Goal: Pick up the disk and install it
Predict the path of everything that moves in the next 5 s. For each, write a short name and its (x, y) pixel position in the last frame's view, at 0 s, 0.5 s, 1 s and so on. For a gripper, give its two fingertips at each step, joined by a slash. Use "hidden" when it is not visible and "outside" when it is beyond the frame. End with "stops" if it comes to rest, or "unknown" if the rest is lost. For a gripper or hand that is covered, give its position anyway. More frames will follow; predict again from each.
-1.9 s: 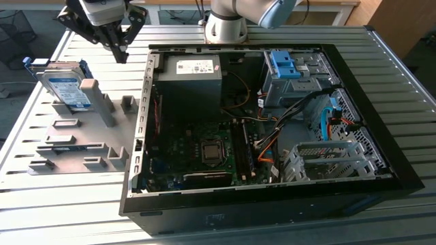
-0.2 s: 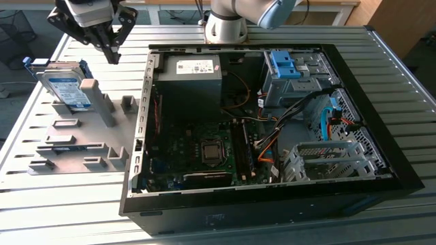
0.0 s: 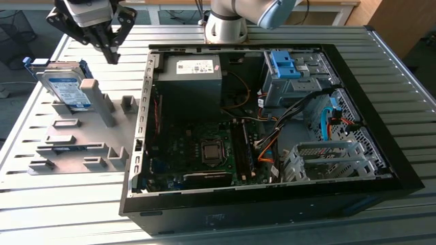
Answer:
gripper: (120, 62)/(119, 62) (118, 62)/(118, 62) (117, 62)/(117, 62) (116, 63)/(116, 63) (115, 63)/(114, 63) (114, 63)/(113, 63) (113, 63)/(112, 63) (112, 63)/(111, 63) (110, 64)/(110, 64) stops

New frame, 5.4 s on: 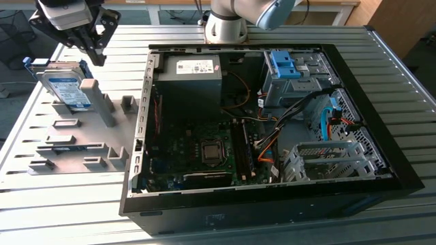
gripper: (106, 64)/(106, 64) (104, 64)/(103, 64) (103, 64)/(103, 64) (102, 65)/(102, 64) (101, 65)/(100, 65) (96, 65)/(96, 65) (91, 64)/(90, 64) (85, 63)/(85, 63) (79, 61)/(79, 61) (75, 60)/(75, 60) (65, 59)/(65, 59)

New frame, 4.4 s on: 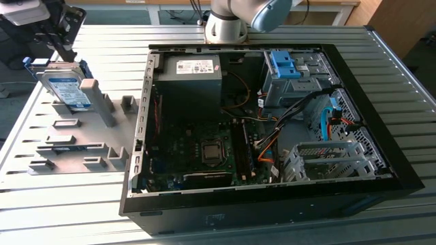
gripper: (76, 60)/(75, 60) (67, 59)/(67, 59) (57, 59)/(57, 59) (51, 58)/(50, 58) (46, 57)/(45, 57) stops

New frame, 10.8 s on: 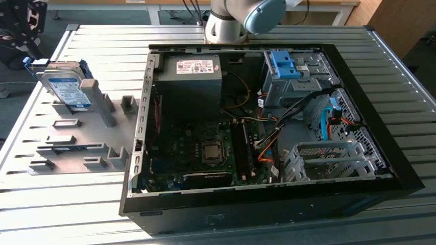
gripper: (42, 58)/(41, 58) (42, 59)/(41, 59) (42, 59)/(41, 59) (42, 59)/(41, 59) (41, 59)/(41, 59) (41, 60)/(41, 60) (41, 60)/(41, 61) (38, 59)/(37, 60) (41, 56)/(35, 62) stops

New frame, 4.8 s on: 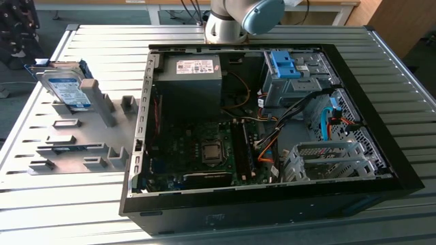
gripper: (42, 56)/(35, 64) (45, 54)/(35, 67) (46, 55)/(37, 68) (47, 56)/(38, 69) (48, 59)/(39, 72) (50, 62)/(42, 75) (50, 62)/(42, 75) (51, 64)/(42, 77) (52, 67)/(44, 79) stops

